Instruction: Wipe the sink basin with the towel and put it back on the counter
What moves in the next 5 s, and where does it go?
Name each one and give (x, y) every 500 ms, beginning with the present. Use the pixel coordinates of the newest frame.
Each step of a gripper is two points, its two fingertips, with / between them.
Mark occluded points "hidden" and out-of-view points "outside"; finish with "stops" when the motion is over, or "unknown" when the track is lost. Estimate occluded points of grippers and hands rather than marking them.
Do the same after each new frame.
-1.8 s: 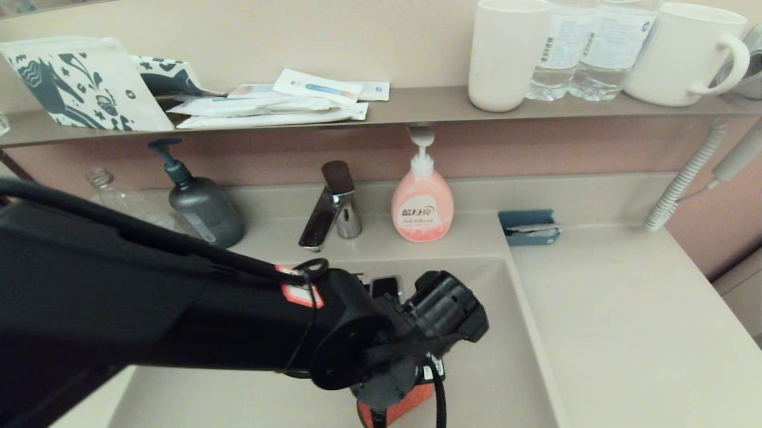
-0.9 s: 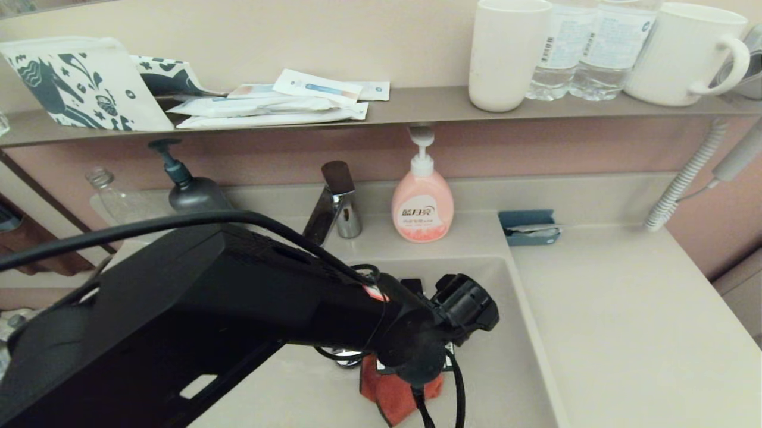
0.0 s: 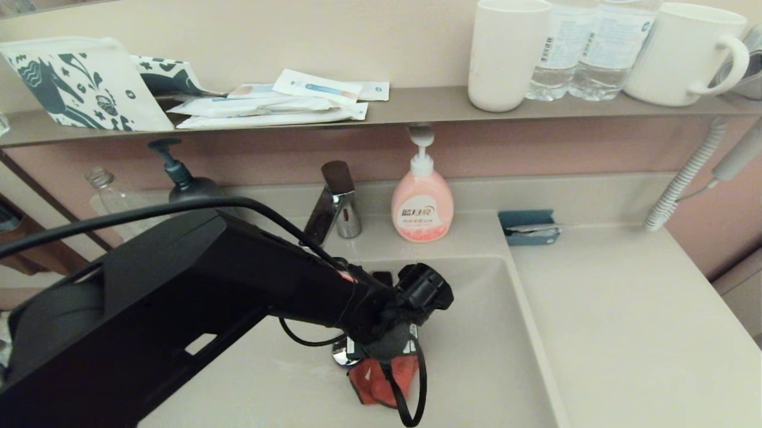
red towel: (383, 367) (374, 357) (366, 353) (362, 349) (367, 347) (373, 348) (377, 350) (379, 351) (377, 345) (368, 338) (359, 332)
robot's left gripper: (381, 340)/(384, 340) (362, 334)/(364, 334) (347, 336)/(350, 336) (346, 321)/(348, 321) (349, 319)/(351, 319) (367, 325)/(370, 324) (380, 322)/(382, 321) (387, 309)/(389, 309) (368, 309)/(370, 308) (353, 311)/(355, 310) (336, 309)/(338, 308)

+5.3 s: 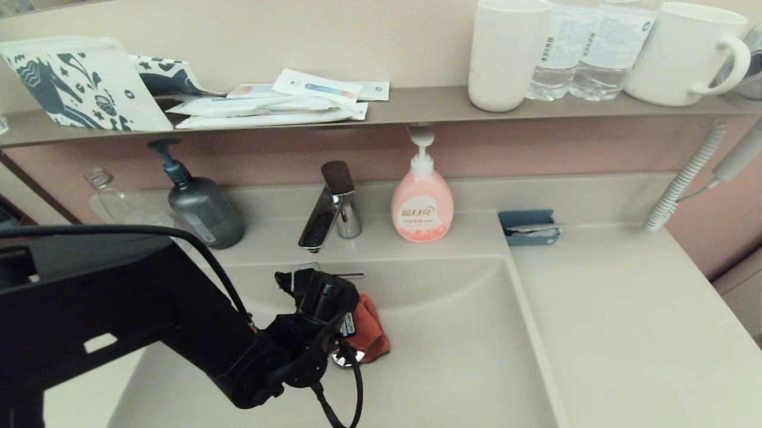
red towel: (355, 328) (341, 323) (317, 322) (278, 329) (249, 339) (248, 362) (275, 385) (305, 373) (306, 361) (300, 350) (272, 339)
robot's left gripper: (326, 312)/(328, 311) (310, 312)/(312, 311) (282, 312)/(284, 311) (246, 313)/(248, 312) (212, 328)/(214, 327) (210, 370)/(213, 370) (250, 386)/(252, 386) (276, 362)/(278, 362) (287, 337)/(289, 337) (286, 329)/(288, 329) (244, 326)/(246, 326)

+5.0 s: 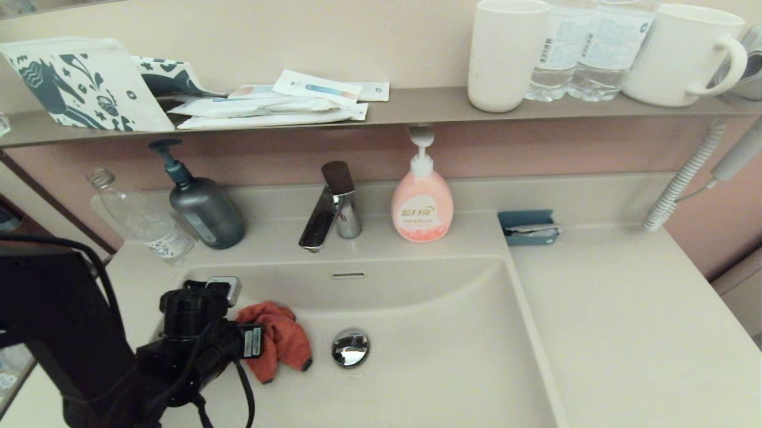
red towel: (272, 339) (237, 330) (214, 310) (210, 338) (206, 367) (201, 392) (197, 391) (211, 346) (215, 316) (220, 285) (241, 277)
robot's left gripper: (244, 326)/(246, 326) (208, 315)/(210, 316) (192, 287)/(194, 288) (180, 313)/(183, 314) (163, 360)/(165, 360) (148, 402)/(151, 402) (147, 389)/(149, 389) (181, 326)/(184, 326) (196, 295)/(199, 295) (208, 253)/(210, 253) (237, 254)/(239, 254)

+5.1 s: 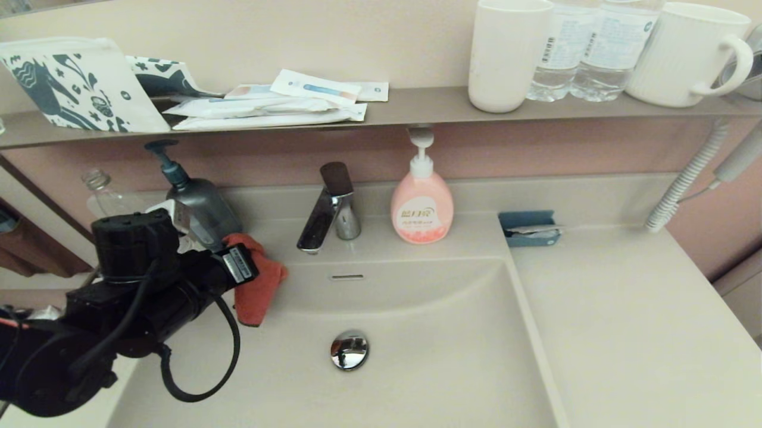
red towel: (248, 277) (261, 275) (274, 273) (286, 270) (296, 267) (305, 264) (298, 265) (280, 264) (267, 260) (269, 253) (280, 248)
robot's left gripper: (244, 253)/(246, 252) (270, 247)/(272, 247) (288, 245)/(290, 245) (295, 252)/(297, 252) (304, 250)/(306, 250) (321, 242)/(323, 242) (307, 244)/(309, 244) (281, 241)/(283, 241) (267, 230)/(269, 230) (275, 223)/(277, 223) (293, 224)/(294, 224)

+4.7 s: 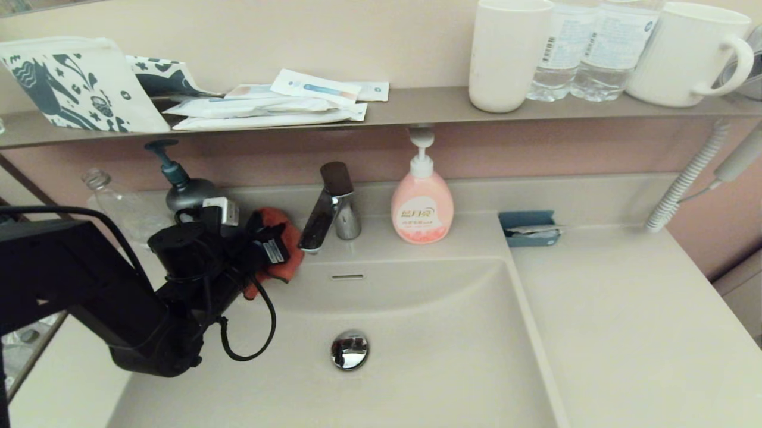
red towel: (270, 250) (288, 246) (300, 247) (307, 250) (301, 251) (281, 257) (260, 264) (243, 276) (210, 289) (156, 297) (117, 295)
robot's left gripper: (282, 224)/(284, 224) (303, 225)/(304, 225) (315, 228)/(316, 228) (323, 234)/(325, 234) (309, 235)/(311, 234) (292, 236)/(293, 236) (263, 245)/(265, 244) (245, 254)/(246, 254) (207, 282)/(208, 282) (120, 290)/(122, 290) (68, 276)/(71, 275)

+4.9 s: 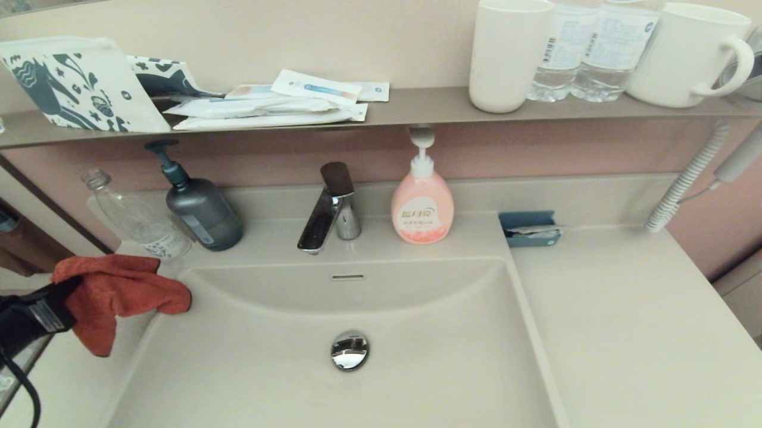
red towel: (117, 295) (118, 295) (128, 314) (137, 323) (149, 315) (175, 303) (177, 302) (169, 301) (161, 297) (143, 308) (129, 321)
robot's left gripper: (78, 280)/(81, 280) (79, 273)/(82, 273) (114, 300)/(116, 300) (157, 308)/(159, 308) (174, 315)/(176, 315) (180, 336)/(182, 336) (157, 306)/(159, 306) (141, 291)/(142, 291) (145, 297)/(147, 297) (125, 320)/(127, 320) (95, 343)/(97, 343)

